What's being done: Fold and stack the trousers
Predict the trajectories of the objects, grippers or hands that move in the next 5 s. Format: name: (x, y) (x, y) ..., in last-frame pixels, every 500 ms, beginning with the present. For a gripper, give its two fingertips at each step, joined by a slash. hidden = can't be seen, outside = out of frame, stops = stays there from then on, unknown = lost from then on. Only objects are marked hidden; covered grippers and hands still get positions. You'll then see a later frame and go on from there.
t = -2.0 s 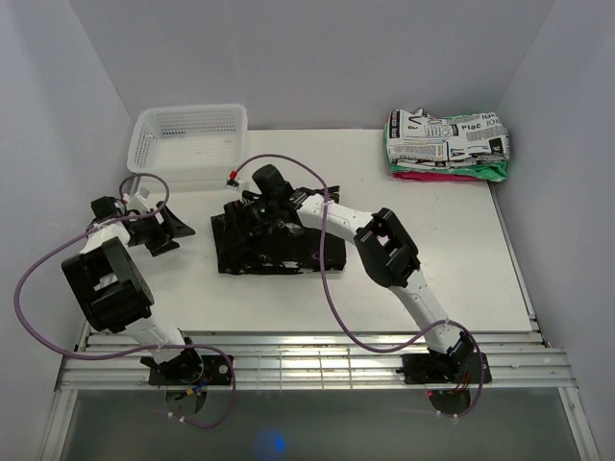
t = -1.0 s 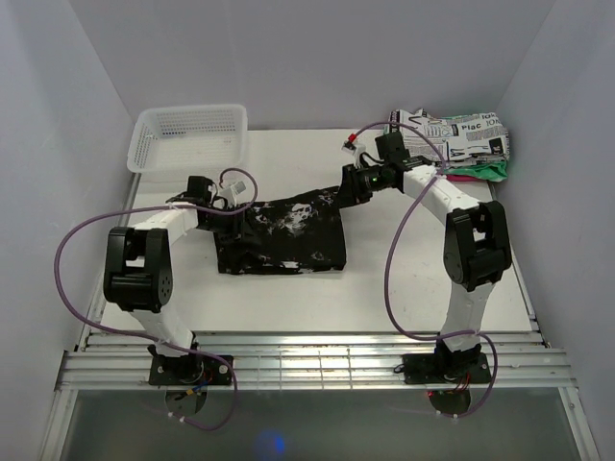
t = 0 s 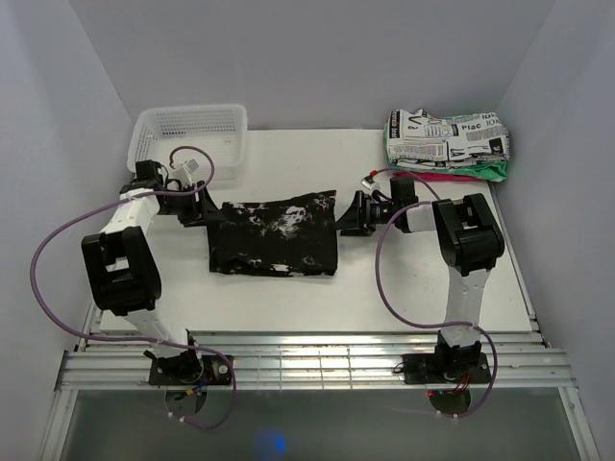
robot's left gripper: (214, 222)/(226, 218) (213, 227)/(224, 222) (217, 225)/(224, 221) (224, 222)/(224, 222) (217, 233)/(217, 233) (214, 239)/(220, 235) (230, 224)/(236, 224) (228, 259)/(233, 254) (262, 191)/(275, 217) (316, 250)/(318, 271) (317, 258)/(317, 258)
robot's right gripper: (332, 228)/(340, 233) (331, 231)/(331, 231) (330, 232)/(330, 232) (332, 231)/(332, 231) (332, 227)/(332, 227) (329, 211)/(338, 210) (297, 210)/(302, 208) (299, 214)/(306, 215) (339, 164)/(359, 154) (369, 231)/(386, 238) (363, 237)/(375, 249)

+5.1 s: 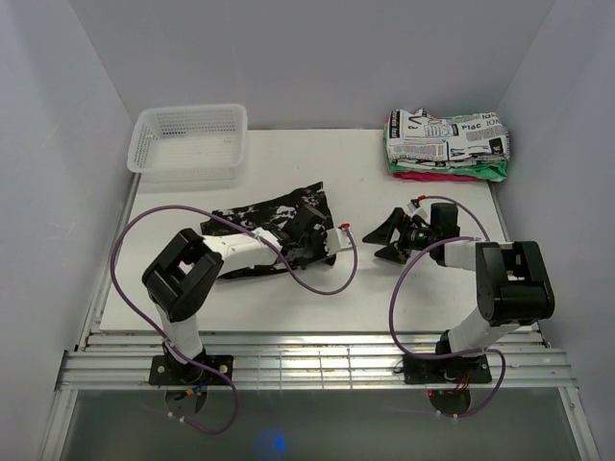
black and white patterned trousers: (270, 235) (272, 232) (274, 232) (278, 231) (298, 203) (340, 150) (366, 112) (375, 103) (389, 92) (401, 89) (434, 118)
robot's left gripper: (317, 257)/(317, 257) (322, 247)/(322, 247) (326, 241)/(326, 241) (328, 238)/(330, 242) (276, 203)/(292, 218) (268, 214)/(284, 227) (267, 218)/(284, 232) (268, 218)/(283, 231) (268, 219)/(284, 232) (268, 221)/(283, 233) (269, 224)/(284, 236)
robot's right gripper: (363, 239)/(374, 252) (338, 235)/(345, 252) (323, 224)/(329, 245) (323, 228)/(323, 230) (333, 185)/(334, 186) (357, 128)/(360, 127) (376, 98)/(379, 96) (380, 83)/(383, 81) (394, 73)/(397, 71) (409, 68)/(412, 66) (464, 99)/(467, 98)

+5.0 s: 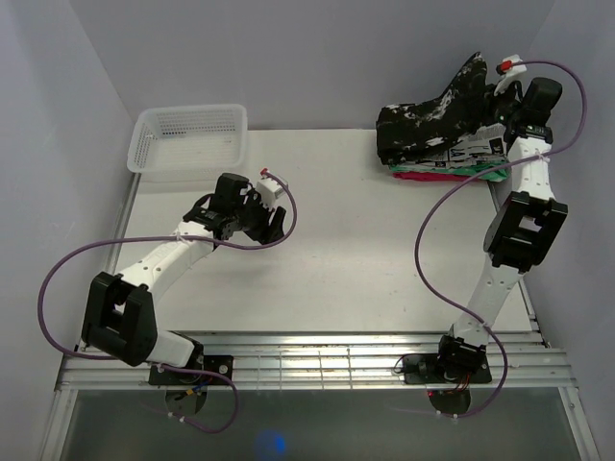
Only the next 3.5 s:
black and white patterned trousers: (437, 121) (444, 131) (446, 132) stops
robot's left gripper: (270, 225)/(284, 237) (267, 225)/(282, 238) (254, 223)/(270, 232) (236, 212)/(259, 218) (239, 204)/(260, 208) (242, 214)/(262, 216) (237, 188)/(257, 192) (228, 230)/(250, 236)
robot's right gripper: (469, 104)/(472, 103) (481, 130)/(485, 129) (479, 129)/(506, 121) (486, 108)/(518, 97) (489, 101)/(492, 100) (464, 130)/(489, 132) (466, 105)/(493, 100) (408, 237)/(430, 227)

